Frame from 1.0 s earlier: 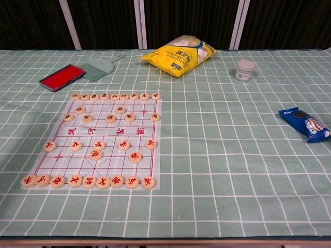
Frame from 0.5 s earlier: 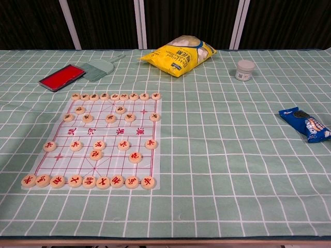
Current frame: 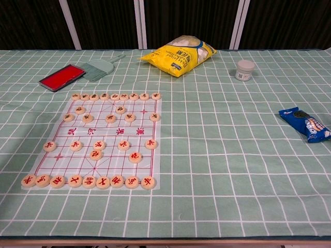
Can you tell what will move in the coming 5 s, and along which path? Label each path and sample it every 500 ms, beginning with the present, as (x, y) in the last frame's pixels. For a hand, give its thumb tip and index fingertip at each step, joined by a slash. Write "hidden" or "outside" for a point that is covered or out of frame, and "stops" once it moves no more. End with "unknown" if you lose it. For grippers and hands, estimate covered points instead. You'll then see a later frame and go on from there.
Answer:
robot hand: outside outside (21, 136)/(44, 102) (65, 152)/(84, 130) (78, 157)/(94, 139) (84, 159)/(98, 145) (88, 161)/(102, 146) (92, 163)/(104, 150) (93, 161)/(104, 150) (94, 161)/(104, 151) (95, 159)/(105, 150)

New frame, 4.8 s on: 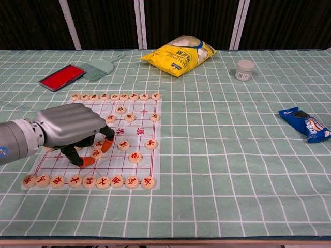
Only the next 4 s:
round wooden chess piece with red character: (97, 154) (99, 151) (101, 127) (106, 116) (109, 113) (109, 113) (109, 113) (111, 115) (111, 115)
robot hand: (94, 160)/(103, 151) (97, 157)/(107, 149) (99, 132)/(108, 124) (104, 120)/(112, 113) (107, 118)/(114, 110) (108, 117)/(115, 110) (108, 117)/(115, 110) (110, 119)/(121, 108) (97, 102)/(113, 78)

